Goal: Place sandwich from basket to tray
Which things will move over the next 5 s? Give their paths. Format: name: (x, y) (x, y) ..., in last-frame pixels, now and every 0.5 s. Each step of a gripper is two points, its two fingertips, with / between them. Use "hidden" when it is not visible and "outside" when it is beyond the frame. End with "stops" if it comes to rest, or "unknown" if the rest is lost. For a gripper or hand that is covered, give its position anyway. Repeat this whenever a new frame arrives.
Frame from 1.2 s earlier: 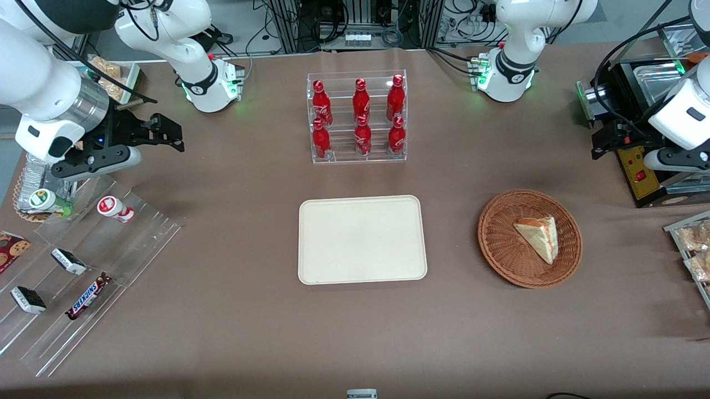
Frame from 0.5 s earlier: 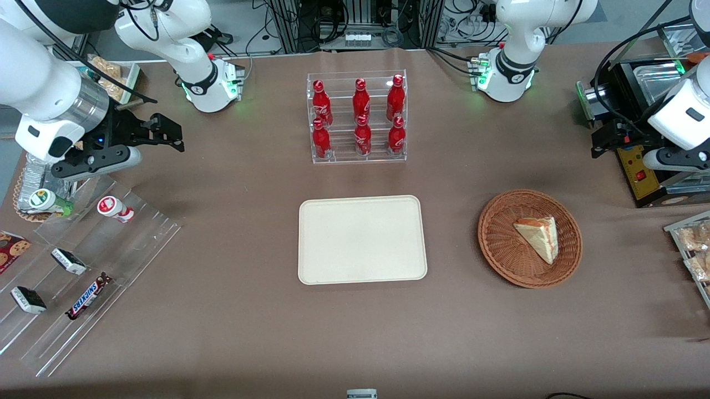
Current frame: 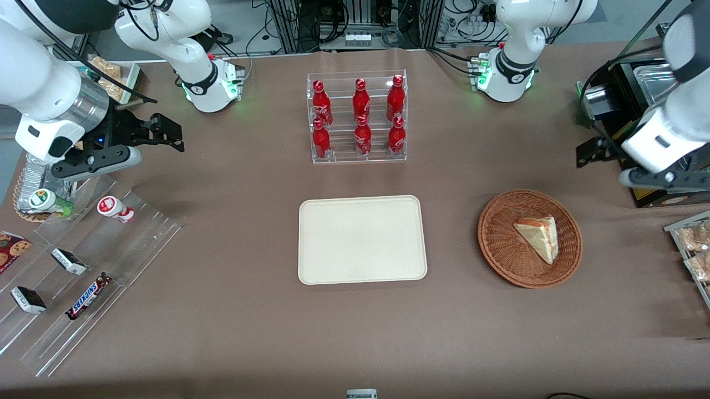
triangular sandwich: (539, 237) (539, 237) (539, 237) (539, 237) (513, 250) (419, 252) (364, 240) stops
gripper: (579, 164)/(622, 166) (543, 212)/(578, 211) (536, 236)/(561, 219) (535, 234)/(545, 225) (515, 240)/(519, 238) (402, 236)/(407, 235) (361, 223)/(365, 222) (351, 228)/(370, 226) (388, 208)/(427, 203) (496, 211)/(537, 203) (560, 173)/(605, 168)

